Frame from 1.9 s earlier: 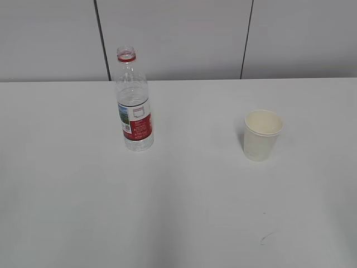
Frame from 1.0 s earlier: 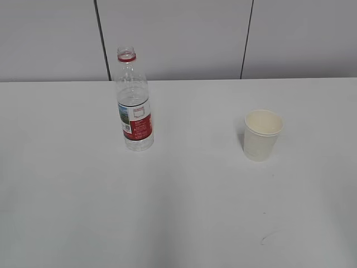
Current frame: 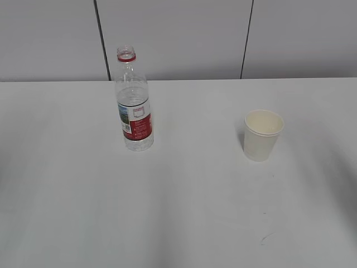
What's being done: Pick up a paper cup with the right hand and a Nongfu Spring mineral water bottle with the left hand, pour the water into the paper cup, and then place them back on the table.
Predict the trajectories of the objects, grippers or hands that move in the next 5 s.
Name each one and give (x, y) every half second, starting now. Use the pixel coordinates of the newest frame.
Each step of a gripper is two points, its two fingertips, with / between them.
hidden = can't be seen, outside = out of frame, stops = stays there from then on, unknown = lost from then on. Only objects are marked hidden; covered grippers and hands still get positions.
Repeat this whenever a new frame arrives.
robot's left gripper: outside outside/(1, 50) (51, 99)/(76, 106) (58, 101)/(82, 109) (58, 101)/(82, 109) (58, 101)/(83, 109) (59, 100)/(83, 108) (59, 96)/(83, 104) stops
robot's right gripper: outside outside (345, 79)/outside (299, 113)/(330, 107) (295, 149)/(324, 146) (295, 147)/(324, 145) (293, 146)/(322, 143) (277, 151)/(305, 147) (275, 157)/(301, 153) (266, 152)/(293, 147) (253, 140)/(277, 134)

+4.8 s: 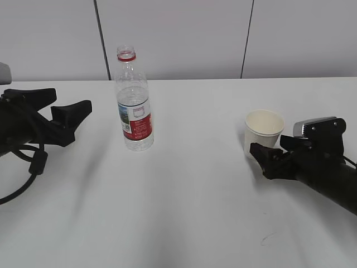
clear water bottle with red label: (134, 103) (134, 103) (134, 103) (134, 103) (134, 103) (134, 102) (133, 101) (131, 100) (122, 79) (114, 71) (108, 74)
white paper cup: (263, 135) (262, 135) (261, 134) (253, 136) (246, 138) (239, 140) (237, 142) (216, 138) (184, 134) (168, 130) (166, 127)
robot's left gripper: (59, 96)/(84, 105) (59, 96)/(84, 105) (60, 96)/(84, 105) (77, 116)/(100, 129) (95, 117)/(117, 128) (123, 107)/(144, 117) (137, 102)/(152, 110) (138, 103)/(148, 108) (122, 83)/(133, 91) (113, 68)/(122, 81) (111, 65)/(117, 80)
robot's right gripper: (255, 148)/(281, 142) (247, 141)/(271, 135) (246, 140)/(265, 134) (239, 144)/(256, 137) (229, 147)/(244, 137) (226, 147)/(242, 138) (224, 150)/(239, 140) (202, 147)/(214, 135) (169, 142)/(179, 130) (160, 141)/(168, 129) (158, 139)/(166, 126)

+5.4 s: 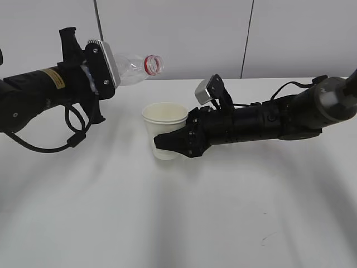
robot's left gripper: (112, 60)/(117, 76) (112, 58)/(115, 73) (113, 57)/(114, 72) (111, 55)/(112, 70) (108, 53)/(110, 68) stops

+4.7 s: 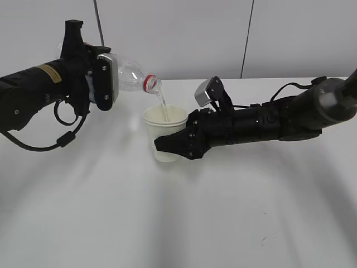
clear water bottle with red label: (106, 68) (105, 67) (103, 67) (102, 65) (98, 60) (93, 57) (93, 61) (99, 70) (102, 73) (107, 77) (107, 77)
white paper cup: (166, 133) (166, 132) (166, 131) (167, 125) (168, 120) (177, 114) (188, 104) (208, 90) (218, 85) (225, 92) (228, 96)
robot's left gripper: (108, 52)/(109, 67) (107, 51)/(108, 67) (104, 51)/(106, 66) (102, 50)/(105, 65) (96, 51)/(106, 65) (92, 56)/(106, 59) (96, 66)/(110, 65) (106, 75)/(118, 76) (106, 76)/(119, 78) (110, 80)/(123, 82) (111, 80)/(123, 82)
robot's right gripper: (158, 143)/(166, 131) (158, 142)/(166, 130) (159, 142)/(166, 129) (159, 135)/(168, 122) (159, 129)/(169, 117) (167, 124)/(177, 113) (175, 114)/(186, 105) (197, 96)/(209, 90) (206, 92)/(220, 85) (213, 98)/(227, 93) (216, 97)/(231, 91)

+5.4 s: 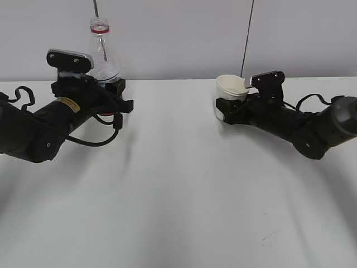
white paper cup: (231, 98) (231, 102) (230, 102) (230, 102) (228, 102) (225, 103) stops
robot's right gripper: (219, 104)/(234, 99) (218, 107)/(234, 103) (216, 108)/(235, 102) (217, 113)/(236, 107) (216, 107)/(235, 101) (215, 108)/(234, 101) (214, 109)/(233, 102) (215, 111)/(233, 105) (214, 112)/(233, 105) (214, 116)/(232, 110) (217, 119)/(235, 113)

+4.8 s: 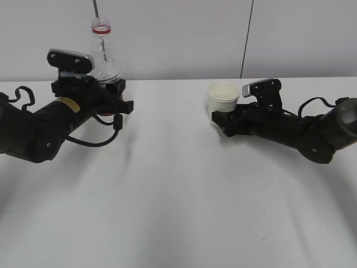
clear water bottle with red label: (107, 77) (107, 77) (106, 79) (106, 85) (104, 87) stops
robot's left gripper: (111, 80)/(123, 83) (111, 80)/(123, 83) (107, 80)/(120, 83) (110, 89)/(123, 91) (106, 90)/(126, 93) (104, 87)/(127, 91) (104, 84)/(128, 89) (99, 77)/(124, 82) (94, 74)/(119, 78) (85, 81)/(111, 83) (81, 108)/(108, 109)
robot's right gripper: (215, 117)/(232, 111) (223, 119)/(242, 113) (230, 110)/(251, 104) (235, 102)/(256, 97) (245, 94)/(268, 88) (254, 90)/(279, 84) (261, 88)/(287, 83) (264, 88)/(290, 82) (264, 88)/(290, 83) (269, 94)/(295, 89) (285, 116)/(315, 113)

